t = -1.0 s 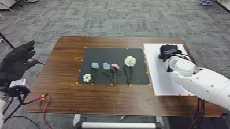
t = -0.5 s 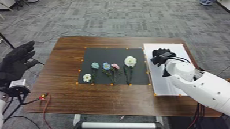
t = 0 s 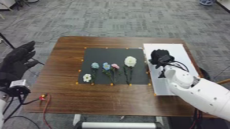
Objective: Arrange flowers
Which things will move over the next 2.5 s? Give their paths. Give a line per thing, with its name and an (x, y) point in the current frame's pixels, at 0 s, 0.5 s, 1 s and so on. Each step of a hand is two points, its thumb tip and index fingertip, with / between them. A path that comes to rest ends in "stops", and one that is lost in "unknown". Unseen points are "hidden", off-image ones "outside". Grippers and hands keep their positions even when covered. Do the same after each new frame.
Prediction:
small dark blue flower: (151, 64) (145, 69) (137, 72) stops
left hand: (38, 62)/(35, 42) (38, 62)/(35, 42) (38, 61)/(34, 42) (36, 61)/(32, 41) (45, 63)/(41, 44) (55, 65)/(51, 46)
right hand: (149, 61)/(152, 59) (143, 68)/(144, 64) (138, 72)/(138, 67) (137, 72)/(141, 64) (149, 69)/(153, 61) (161, 66)/(165, 58)

